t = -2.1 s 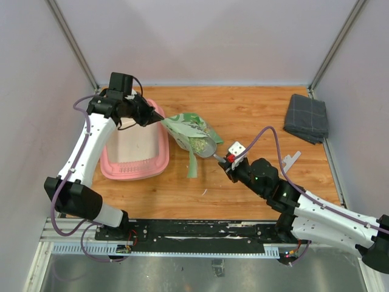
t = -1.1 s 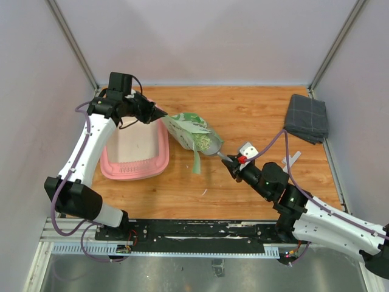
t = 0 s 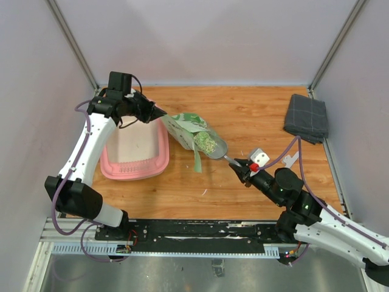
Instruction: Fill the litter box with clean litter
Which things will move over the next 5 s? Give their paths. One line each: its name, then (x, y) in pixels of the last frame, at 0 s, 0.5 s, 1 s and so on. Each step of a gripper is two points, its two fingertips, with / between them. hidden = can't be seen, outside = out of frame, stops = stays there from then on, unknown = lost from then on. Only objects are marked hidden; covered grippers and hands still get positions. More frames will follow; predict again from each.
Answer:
metal scoop: (217, 149) (218, 147) (218, 142) (214, 141) (205, 139) (195, 134) (177, 134) (159, 135) (147, 136) stops
robot's left gripper: (165, 112)/(165, 112) (165, 112)/(165, 112) (165, 114)/(165, 114) (158, 114)/(162, 107) (142, 106)/(149, 92) (126, 94)/(136, 73) (121, 91)/(130, 70) (112, 89)/(120, 67) (112, 96)/(120, 74) (108, 95)/(116, 73) (111, 95)/(116, 72)
robot's right gripper: (231, 162)/(234, 159) (233, 161)/(236, 158) (234, 156)/(237, 153) (230, 156)/(233, 153) (223, 151)/(226, 147) (211, 146)/(213, 143) (194, 146)/(196, 142) (172, 141)/(174, 137) (158, 142)/(160, 138) (159, 141)/(160, 137) (154, 144)/(154, 140)

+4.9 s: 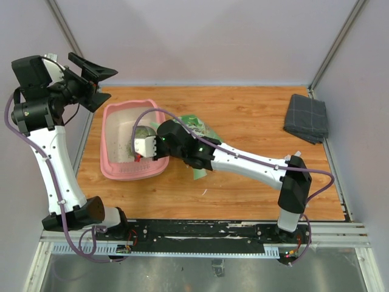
metal scoop: (148, 137) (146, 136) (144, 135) (142, 133) (180, 126) (206, 138) (215, 152) (211, 150) (204, 145) (198, 142) hidden
robot's left gripper: (110, 94)/(115, 71) (116, 99)/(120, 77) (118, 105)/(123, 83) (118, 105)/(123, 86) (127, 117)/(128, 105) (151, 133)/(152, 124) (164, 129)/(166, 120) (165, 134)/(167, 123) (162, 136)/(167, 124) (162, 136)/(166, 127) (164, 130)/(164, 130)
robot's right gripper: (156, 142)/(156, 138) (150, 148)/(149, 145) (149, 146)/(147, 144) (152, 140)/(152, 135) (194, 131)/(196, 127) (226, 146)/(228, 141) (231, 159)/(233, 155) (225, 154)/(227, 150) (217, 148)/(219, 144) (208, 150)/(210, 146) (201, 149)/(203, 145)

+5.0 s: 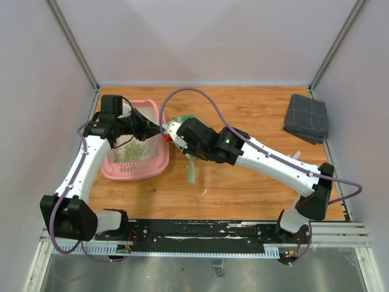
metal scoop: hidden hidden hidden hidden hidden hidden hidden (199, 136) (200, 137) (205, 140) (210, 142)
green litter bag: (190, 137) (188, 137) (187, 137) (187, 135) (186, 133) (186, 131) (185, 129) (189, 128) (189, 130) stops
robot's left gripper: (164, 129)/(164, 129) (165, 131)/(165, 131) (165, 132)/(165, 132) (164, 134)/(164, 134) (163, 134)/(163, 134) (164, 130)/(164, 130) (164, 118)/(164, 118) (177, 114)/(177, 114) (178, 116)/(178, 116) (174, 116)/(175, 115) (172, 111)/(175, 105)
robot's right gripper: (201, 149)/(202, 145) (200, 150)/(201, 146) (198, 148)/(200, 145) (194, 150)/(197, 147) (188, 145)/(191, 142) (188, 143)/(191, 141) (189, 145)/(192, 143) (203, 145)/(206, 143) (211, 147)/(214, 145) (214, 147)/(217, 144) (220, 151)/(223, 149)

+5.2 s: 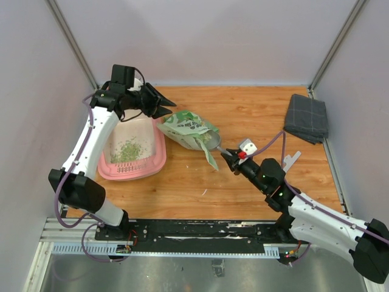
metal scoop: (212, 142) (216, 144) (219, 146) (221, 145) (222, 141) (224, 137) (219, 130) (199, 124) (160, 135) (147, 137) (148, 138)
robot's left gripper: (172, 111)/(175, 105) (171, 108)/(174, 102) (169, 107)/(175, 97) (169, 106)/(175, 96) (168, 108)/(174, 97) (164, 112)/(176, 93) (151, 98)/(160, 76) (142, 98)/(147, 74) (138, 91)/(139, 65) (139, 91)/(138, 65) (132, 79)/(127, 53)
robot's right gripper: (222, 152)/(225, 149) (228, 156)/(231, 153) (233, 158)/(236, 155) (234, 160)/(237, 158) (238, 160)/(241, 157) (239, 153)/(242, 150) (233, 142)/(236, 139) (214, 136)/(217, 132) (176, 145)/(179, 141) (157, 143)/(159, 139) (155, 142)/(156, 138)

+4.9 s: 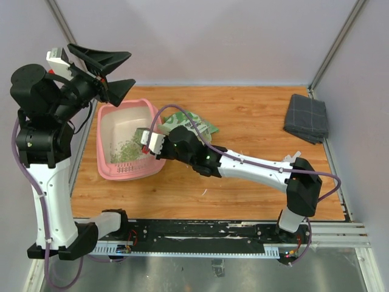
metal scoop: (148, 139) (147, 140) (147, 145) (149, 135) (156, 118) (172, 108) (164, 102) (165, 108) (167, 107) (168, 115) (170, 122)
robot's left gripper: (134, 80)/(129, 53) (122, 90)/(119, 65) (124, 106)/(126, 84) (125, 116)/(128, 96) (124, 116)/(128, 101) (133, 114)/(132, 99) (143, 110)/(139, 96) (149, 100)/(149, 99) (152, 102)/(152, 101) (151, 107)/(151, 105) (155, 116)/(156, 114)
robot's right gripper: (156, 144)/(157, 140) (150, 150)/(149, 147) (153, 154)/(150, 152) (152, 151)/(151, 148) (165, 124)/(166, 120) (186, 115)/(188, 111) (180, 111)/(182, 108) (180, 115)/(182, 111) (185, 135)/(189, 126) (193, 135)/(200, 122) (185, 135)/(191, 124)

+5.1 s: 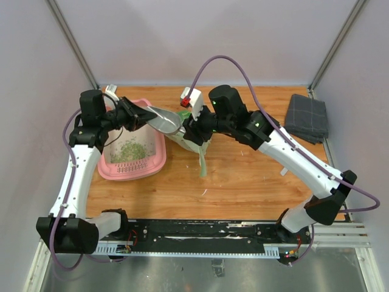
metal scoop: (170, 123) (170, 123) (173, 125) (190, 132) (217, 140) hidden hidden hidden (219, 139) (234, 146) hidden
green litter bag: (188, 133) (188, 133) (188, 133) (188, 133) (188, 133) (188, 133) (187, 132) (189, 132) (192, 132) (199, 137) (197, 139)
robot's left gripper: (155, 116)/(156, 115) (155, 116)/(156, 115) (156, 117)/(156, 115) (156, 127)/(160, 115) (173, 139)/(179, 126) (173, 132)/(173, 132) (173, 133)/(173, 133) (163, 136)/(167, 125) (178, 133)/(178, 133) (192, 140)/(192, 140) (164, 131)/(168, 124)
robot's right gripper: (183, 137)/(189, 127) (181, 134)/(183, 130) (182, 135)/(184, 131) (209, 141)/(211, 137) (240, 149)/(241, 145) (224, 146)/(225, 142) (211, 145)/(212, 141) (214, 144)/(215, 140) (230, 148)/(231, 145) (245, 153)/(247, 149) (227, 143)/(228, 140)

